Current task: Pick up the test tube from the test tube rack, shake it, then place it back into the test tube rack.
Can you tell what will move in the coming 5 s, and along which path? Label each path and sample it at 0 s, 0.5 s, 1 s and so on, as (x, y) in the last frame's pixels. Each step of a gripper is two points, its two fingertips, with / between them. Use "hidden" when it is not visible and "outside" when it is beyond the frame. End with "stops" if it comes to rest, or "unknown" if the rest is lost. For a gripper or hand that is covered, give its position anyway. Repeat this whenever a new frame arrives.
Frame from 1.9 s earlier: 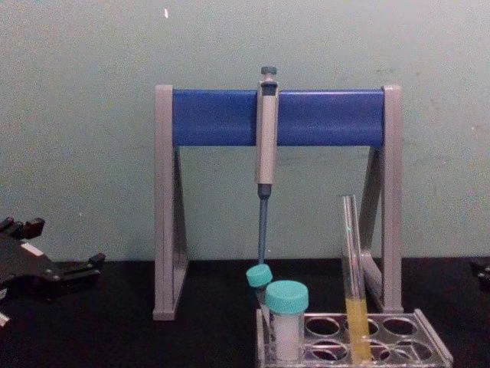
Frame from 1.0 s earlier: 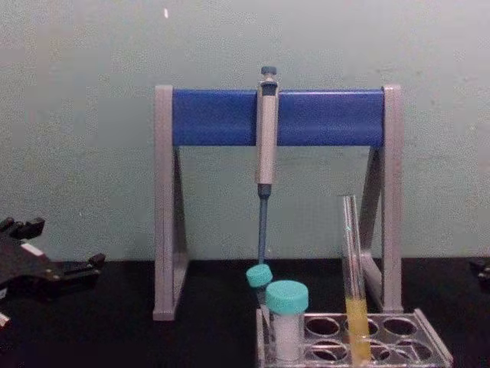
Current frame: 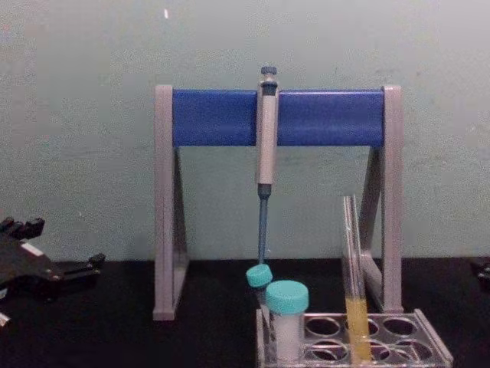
robot's right gripper: (475, 263)/outside (475, 263)/outside (475, 263)/outside (467, 264)/outside (429, 266)/(479, 236) (385, 292)/(427, 260) (334, 277)/(375, 250) (312, 272)/(353, 246) (314, 271)/(354, 247) (324, 265)/(345, 251) (332, 261)/(341, 255)

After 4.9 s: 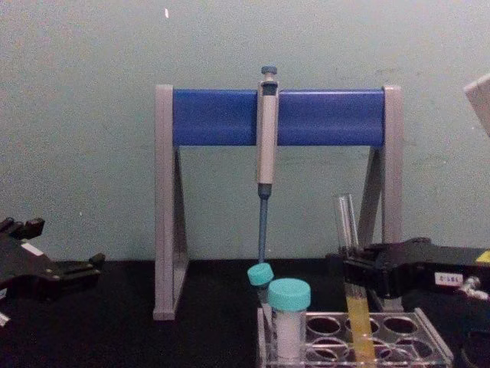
glass test tube with yellow liquid: (355, 285) (355, 280) (366, 247) (358, 186) (352, 163) (356, 163) (397, 166) (381, 187) (350, 174) (359, 170) (366, 167)
robot's right gripper: (331, 261)/(341, 255) (331, 255)/(341, 249) (344, 219)/(355, 214) (340, 157)/(351, 153) (334, 135)/(345, 130) (337, 134)/(348, 130) (377, 136)/(388, 132) (376, 162)/(387, 157) (322, 143)/(333, 139) (344, 143)/(355, 138) (347, 139)/(359, 135)

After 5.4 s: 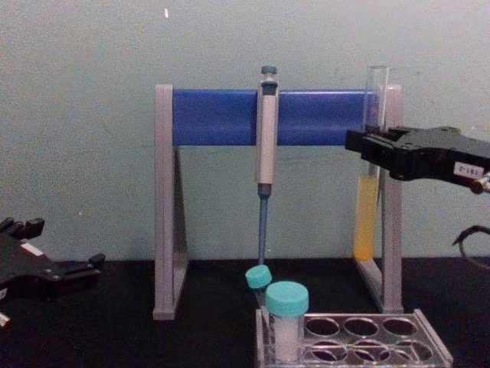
glass test tube with yellow liquid: (370, 163) (398, 170) (413, 186) (391, 195) (377, 179) (370, 168) (373, 166) (375, 166) (370, 172) (365, 177) (362, 181)
robot's right gripper: (351, 136)/(363, 132) (380, 137)/(392, 132) (401, 157)/(414, 152) (356, 164)/(368, 158) (341, 142)/(353, 139) (354, 139)/(366, 136) (356, 136)/(368, 133) (358, 136)/(369, 133) (395, 142)/(407, 138) (370, 165)/(382, 159) (341, 150)/(352, 145)

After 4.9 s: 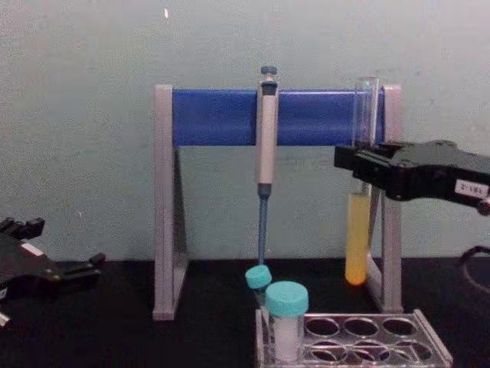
glass test tube with yellow liquid: (361, 182) (367, 177) (374, 173) (375, 169) (377, 167) (382, 178) (387, 202) (383, 218) (374, 224) (367, 233) (366, 257)
robot's right gripper: (341, 153)/(352, 148) (351, 149)/(363, 145) (355, 145)/(366, 140) (356, 141)/(367, 137) (358, 137)/(369, 133) (360, 143)/(372, 139) (369, 174)/(381, 169) (362, 184)/(374, 179) (352, 189)/(363, 184) (348, 199)/(360, 194) (346, 226)/(357, 221)

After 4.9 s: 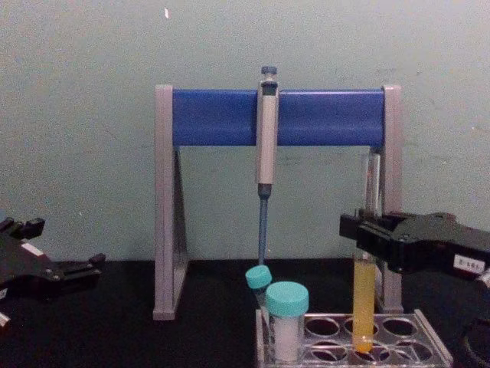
glass test tube with yellow liquid: (367, 253) (364, 274) (363, 287) (357, 287) (353, 287) stops
robot's right gripper: (346, 222)/(358, 217) (343, 243)/(354, 238) (343, 262)/(354, 257) (343, 263)/(355, 257) (332, 267)/(361, 253) (324, 273)/(371, 249) (324, 273)/(371, 249) (365, 276)/(413, 249) (454, 252)/outside (466, 315)/outside (454, 343)/outside

